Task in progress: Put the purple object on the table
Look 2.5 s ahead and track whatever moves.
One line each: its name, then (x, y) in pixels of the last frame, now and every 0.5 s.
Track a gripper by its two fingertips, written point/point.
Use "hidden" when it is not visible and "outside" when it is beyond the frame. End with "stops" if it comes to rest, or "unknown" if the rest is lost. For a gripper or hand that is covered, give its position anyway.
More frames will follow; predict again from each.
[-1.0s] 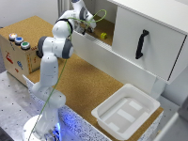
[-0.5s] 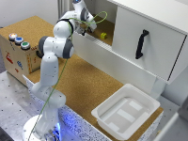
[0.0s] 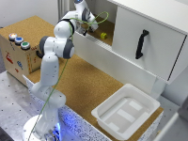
small dark purple object: hidden hidden hidden (82, 31) (80, 40) (76, 52)
gripper: (93, 28)/(91, 26) (91, 26)/(89, 24) (85, 27)/(83, 25) (86, 29)/(84, 28) (84, 38)/(82, 37) (80, 50)/(77, 49)

